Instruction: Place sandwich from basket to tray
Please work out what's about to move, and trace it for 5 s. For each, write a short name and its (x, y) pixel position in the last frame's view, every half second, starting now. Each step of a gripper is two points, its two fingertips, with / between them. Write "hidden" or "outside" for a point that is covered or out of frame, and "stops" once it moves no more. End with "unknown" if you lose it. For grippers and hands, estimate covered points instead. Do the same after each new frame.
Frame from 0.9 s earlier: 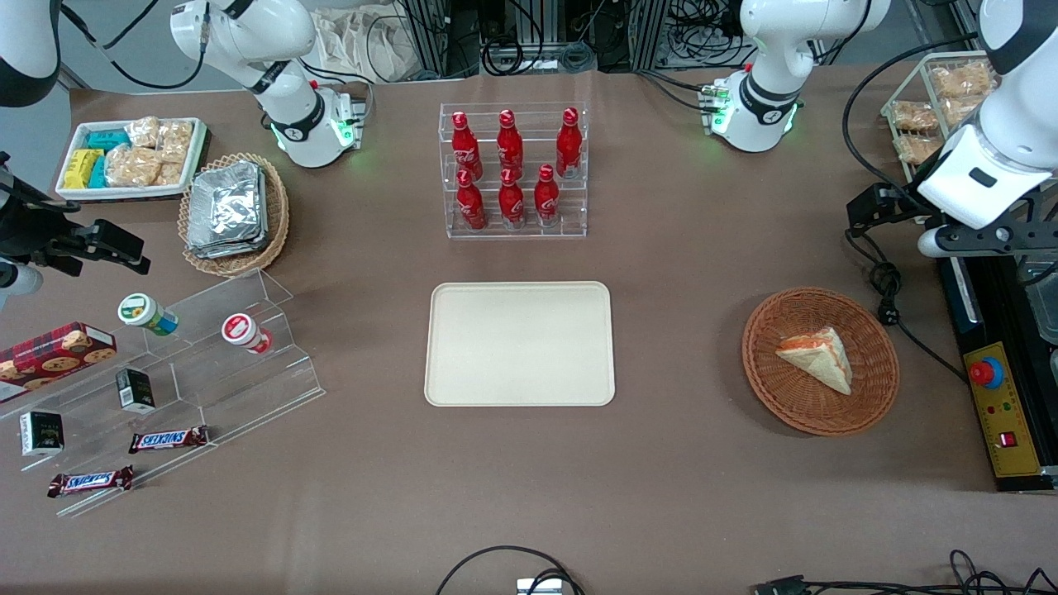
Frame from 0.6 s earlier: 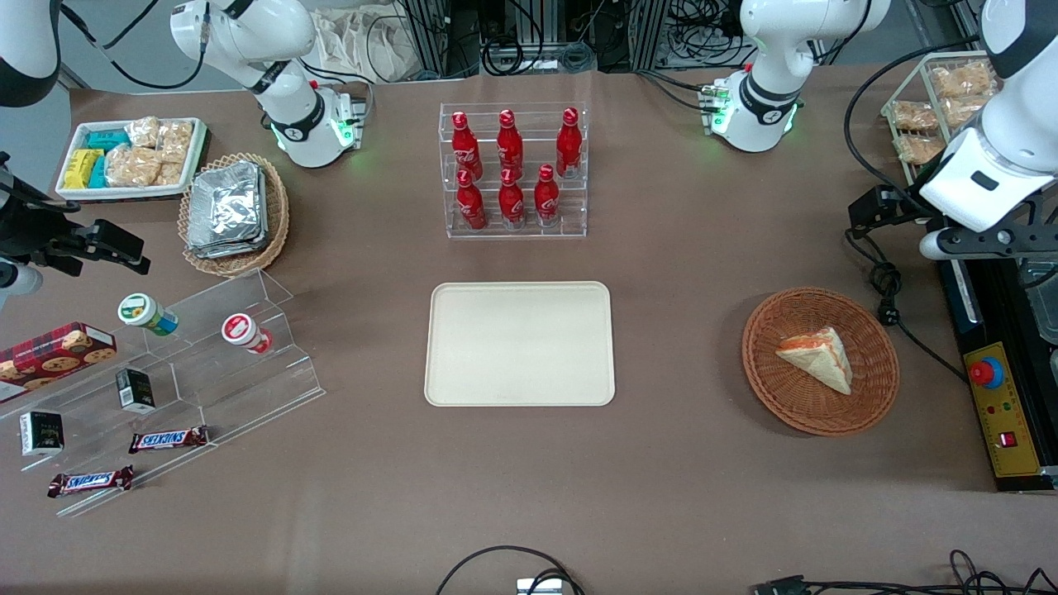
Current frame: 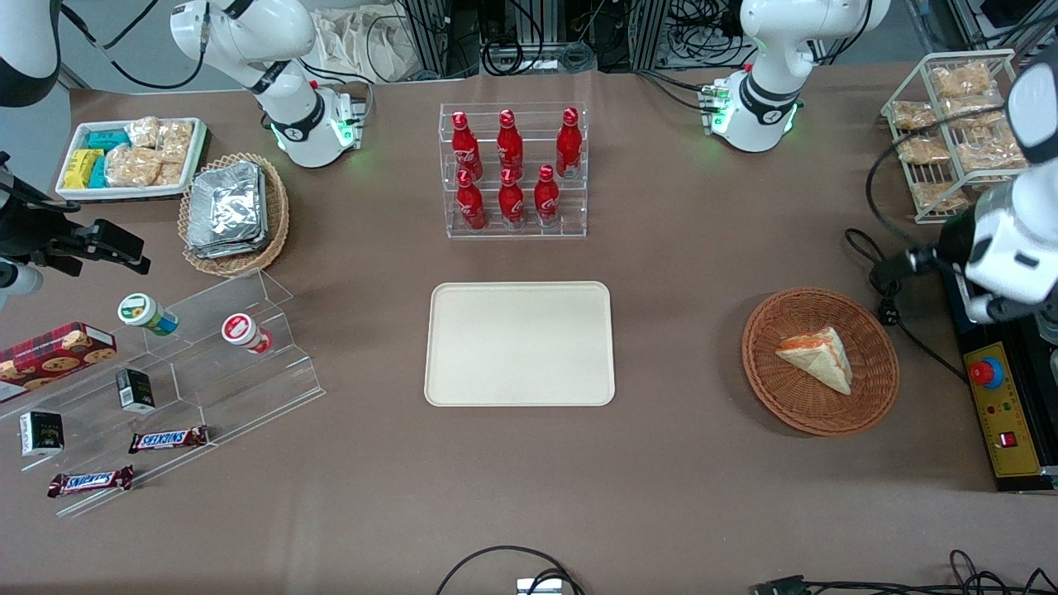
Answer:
triangular sandwich: (820, 357) (820, 357) (820, 357) (823, 356) (826, 355) (740, 345) (644, 333) (591, 334) stops
gripper: (877, 276)/(935, 259) (851, 357)/(883, 321) (819, 364)/(840, 328) (811, 367)/(826, 339) (820, 355)/(827, 343) (767, 317)/(775, 312) (628, 284)/(638, 282) (586, 310)/(594, 310) (577, 321)/(588, 321) (564, 326)/(607, 323) (627, 321)/(681, 312)

